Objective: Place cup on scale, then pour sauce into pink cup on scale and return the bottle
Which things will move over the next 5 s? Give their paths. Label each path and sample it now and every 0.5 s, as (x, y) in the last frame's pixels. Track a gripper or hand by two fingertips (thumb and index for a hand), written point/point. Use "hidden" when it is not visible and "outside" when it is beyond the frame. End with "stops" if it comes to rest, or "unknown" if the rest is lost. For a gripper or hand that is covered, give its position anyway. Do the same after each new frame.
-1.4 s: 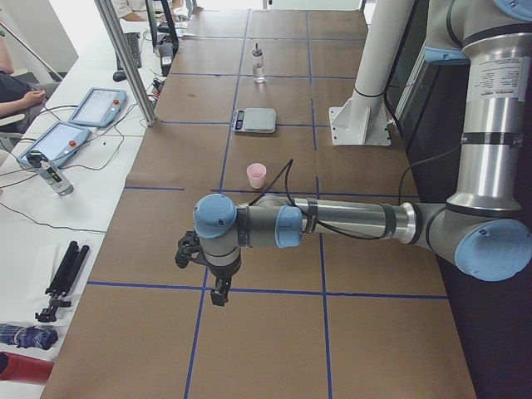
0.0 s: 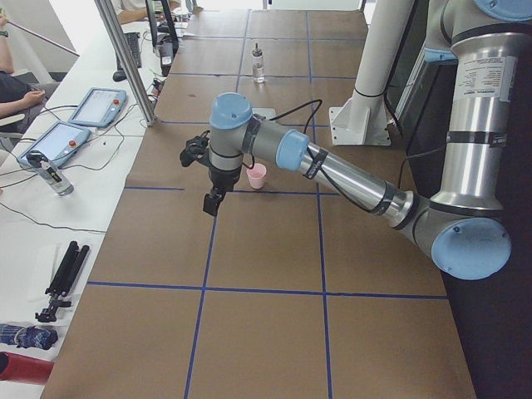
pink cup: (257, 175) (257, 175) (257, 175) (257, 175) (257, 175) (257, 175) (257, 175) (257, 175) (258, 172) (260, 169) (260, 160)
robot's left gripper: (213, 217)/(229, 194) (228, 188)/(238, 166) (235, 177)/(245, 157) (244, 174)/(249, 154) (254, 178)/(255, 159) (258, 185)/(258, 167) (254, 187)/(255, 169) (254, 189)/(255, 171) (256, 188)/(256, 173) (256, 181)/(257, 179) (263, 165)/(263, 165)

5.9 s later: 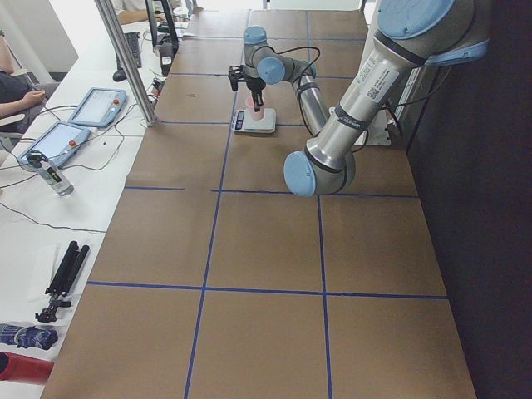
robot's left gripper: (258, 111)/(258, 111) (261, 110)/(261, 109) (259, 111)/(259, 110) (257, 112)/(257, 111) (258, 115)/(256, 107) (258, 108)/(254, 93) (254, 106)/(251, 91) (250, 113)/(250, 97) (240, 124)/(244, 108) (228, 135)/(235, 120) (218, 144)/(227, 130)
robot's right gripper: (270, 3)/outside (270, 3)/outside (270, 3)/outside (270, 3)/outside (270, 2)/outside outside outside (277, 5)/(279, 1) (280, 27)/(283, 23) (279, 49)/(281, 42) (274, 55)/(276, 48)

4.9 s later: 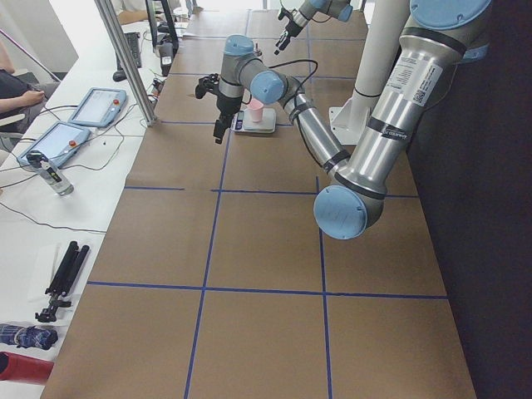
clear glass sauce bottle: (258, 65) (258, 65) (258, 65) (258, 65) (258, 65) (258, 65) (258, 65) (258, 65) (255, 61) (252, 57) (248, 55)
robot's left gripper: (219, 143)/(228, 129) (216, 146)/(225, 132) (213, 148)/(223, 133) (210, 155)/(221, 140) (204, 165)/(216, 150) (204, 167)/(215, 152) (203, 167)/(215, 152) (203, 166)/(215, 152) (199, 167)/(211, 152) stops
robot's right gripper: (276, 55)/(278, 47) (269, 61)/(270, 53) (267, 65)/(267, 57) (265, 68)/(265, 59) (264, 70)/(264, 61) (261, 72)/(261, 62) (259, 71)/(259, 61) (258, 72)/(258, 62) (254, 68)/(254, 61) (252, 64)/(251, 56) (248, 64)/(247, 54)

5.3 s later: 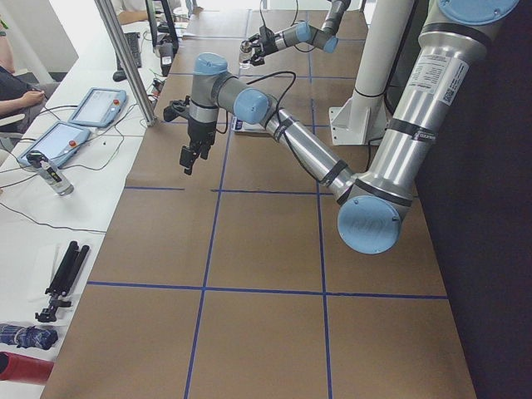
clear glass sauce bottle: (246, 53) (244, 54) (242, 56) (243, 61) (244, 65) (246, 69) (247, 73) stops
seated person's resting hand: (40, 91)/(45, 95) (40, 91)/(45, 95) (40, 91)/(45, 95) (40, 91)/(45, 95) (40, 91)/(45, 95) (38, 98)/(42, 102) (35, 106)/(38, 111) (33, 112)/(35, 117) stops
robot's left gripper: (189, 174)/(204, 160) (174, 199)/(194, 184) (164, 246)/(187, 228) (158, 261)/(183, 242) (154, 270)/(184, 254) (157, 278)/(186, 262) (158, 283)/(187, 266) (158, 285)/(187, 268) stops
robot's right gripper: (244, 63)/(242, 52) (242, 64)/(239, 51) (240, 65)/(237, 51) (240, 70)/(238, 56) (242, 74)/(240, 61) (244, 76)/(243, 63) stops

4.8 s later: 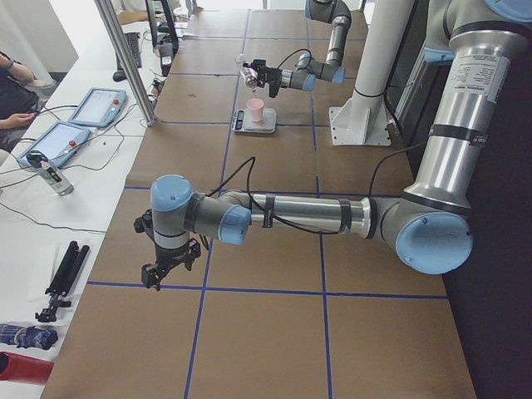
clear glass sauce bottle: (248, 73) (248, 73) (248, 73) (248, 73) (247, 71) (247, 68) (247, 63) (248, 55) (243, 51) (244, 51) (247, 53)
robot's left gripper: (159, 287)/(187, 270) (158, 287)/(187, 270) (158, 287)/(187, 270) (158, 287)/(186, 270) (157, 287)/(186, 269) (157, 287)/(186, 269) (155, 285)/(184, 267) (153, 285)/(182, 267) (147, 279)/(178, 262) (142, 272)/(173, 256) (142, 271)/(173, 255)
robot's right gripper: (244, 77)/(244, 66) (244, 76)/(243, 66) (244, 76)/(243, 66) (244, 76)/(243, 66) (244, 77)/(243, 66) (244, 75)/(242, 63) (244, 73)/(242, 60) (245, 67)/(243, 52) (240, 59)/(240, 47) (242, 60)/(243, 50) (245, 61)/(247, 53)

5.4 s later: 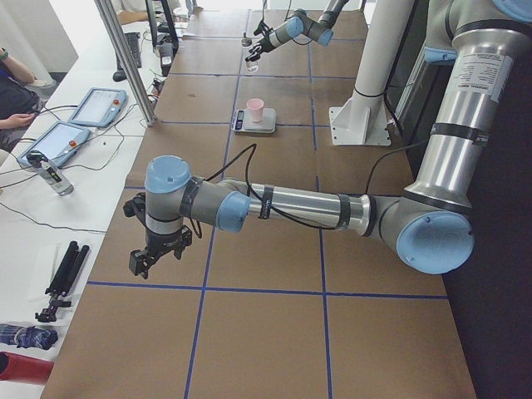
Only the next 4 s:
clear glass sauce bottle: (249, 54) (252, 54) (254, 53) (255, 56) (257, 58) stops
robot's right gripper: (247, 61)/(251, 53) (250, 61)/(254, 54) (252, 59)/(255, 53) (255, 64)/(258, 57) stops

